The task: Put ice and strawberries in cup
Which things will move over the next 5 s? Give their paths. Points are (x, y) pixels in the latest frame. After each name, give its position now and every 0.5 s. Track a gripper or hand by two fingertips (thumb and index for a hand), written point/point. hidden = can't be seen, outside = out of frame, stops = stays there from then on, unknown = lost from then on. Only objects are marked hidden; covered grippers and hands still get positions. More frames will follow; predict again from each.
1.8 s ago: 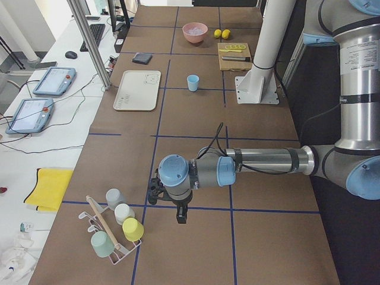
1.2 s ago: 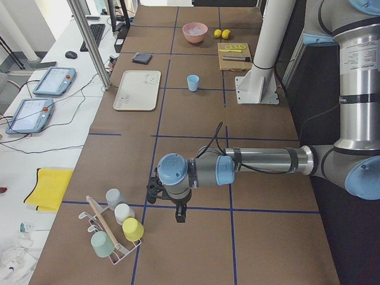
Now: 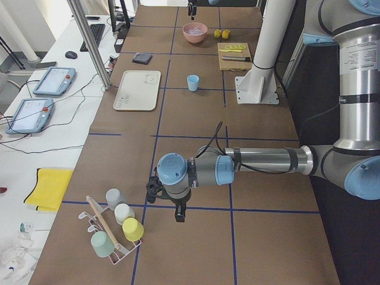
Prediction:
clear ice cube: (198, 30) (198, 30) (198, 30) (198, 30) (196, 27) (194, 24) (193, 22) (190, 27) (191, 41) (193, 57) (194, 68)
right gripper: (192, 20)/(194, 18) (194, 25)/(195, 23) (195, 29)/(196, 27) (198, 31)/(198, 30) (196, 28)/(197, 26) (194, 24)/(195, 23) (193, 23)/(194, 21) (190, 28)/(191, 26) (191, 42)/(192, 41) (193, 58)/(194, 57) (194, 69)/(194, 68)

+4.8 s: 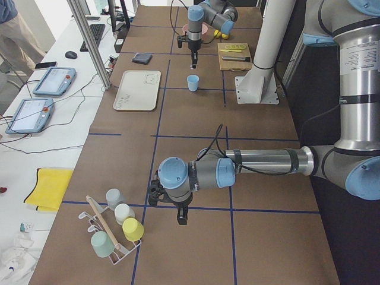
right gripper: (194, 68)/(195, 67) (193, 70)/(194, 69) (193, 73)/(193, 71) (192, 75)/(192, 73) (187, 58)/(188, 56) (183, 40)/(183, 38) (183, 28)/(184, 27) (189, 24)/(190, 22) (190, 28)/(191, 26) (191, 32)/(192, 30) (192, 33)/(192, 32)
person's hand: outside outside outside (57, 36)/(62, 40) (63, 41)/(69, 44) (70, 47)/(76, 49) (73, 50)/(79, 52) stops

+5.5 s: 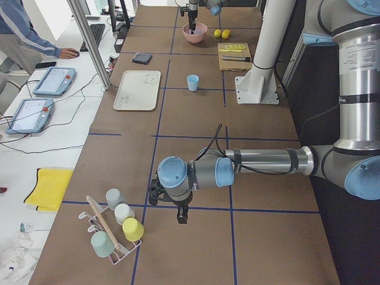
clear ice cube: (192, 33) (192, 33) (191, 32) (187, 27) (186, 31) (187, 42) (191, 59) (193, 70) (193, 74) (192, 78) hidden
right gripper: (192, 34)/(193, 33) (192, 33)/(192, 32) (191, 33)/(192, 32) (187, 28)/(188, 26) (186, 31)/(187, 30) (187, 43)/(188, 41) (191, 59)/(191, 58) (193, 71)/(193, 70) (193, 75)/(193, 73) (192, 78)/(193, 76) (188, 74)/(188, 72)
person's hand: (74, 50)/(80, 52) (74, 50)/(80, 52) (74, 50)/(80, 52) (67, 44)/(73, 45) (53, 30)/(57, 32) (41, 18)/(42, 22) (39, 19)/(39, 23) (41, 18)/(40, 22) (50, 13)/(50, 17) (58, 8)/(59, 11) (65, 6)/(66, 9)

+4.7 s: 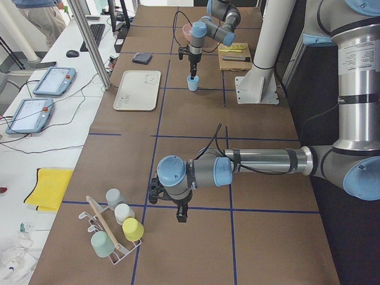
right gripper: (192, 80)/(193, 78) (185, 71)/(185, 69) (187, 56)/(188, 54) (191, 40)/(192, 38) (194, 27)/(195, 25) (194, 29)/(195, 27) (194, 31)/(195, 30) (195, 33)/(195, 31) stops

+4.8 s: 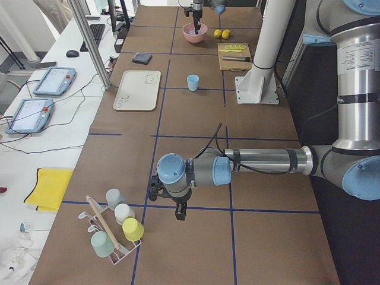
clear ice cube: (197, 33) (194, 31) (191, 29) (190, 31) (191, 47) (192, 62) (193, 71) (194, 74) (194, 77) hidden hidden
left gripper: (180, 220)/(181, 213) (180, 219)/(181, 213) (180, 219)/(181, 212) (181, 218)/(181, 212) (181, 218)/(181, 212) (181, 218)/(182, 211) (181, 218)/(182, 212) (181, 218)/(182, 212) (182, 219)/(182, 212) (171, 206)/(172, 200) (161, 194)/(163, 188)
right gripper: (197, 34)/(197, 33) (194, 32)/(195, 31) (191, 30)/(192, 29) (190, 32)/(190, 30) (191, 47)/(192, 46) (192, 63)/(193, 61) (193, 72)/(194, 71) (194, 75)/(194, 73) (194, 77)/(195, 75) (184, 61)/(185, 59) (175, 45)/(175, 43)

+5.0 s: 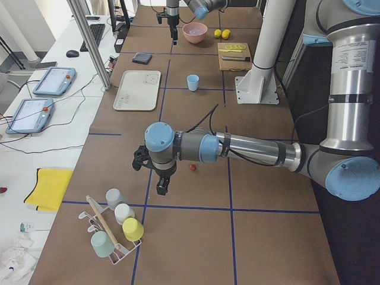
left gripper: (161, 194)/(163, 188) (158, 189)/(161, 183) (156, 184)/(159, 179) (160, 177)/(162, 173) (166, 171)/(167, 167) (176, 167)/(177, 163) (183, 167)/(184, 163) (186, 173)/(186, 168) (188, 174)/(189, 169) (190, 171)/(191, 167) (192, 170)/(192, 166)

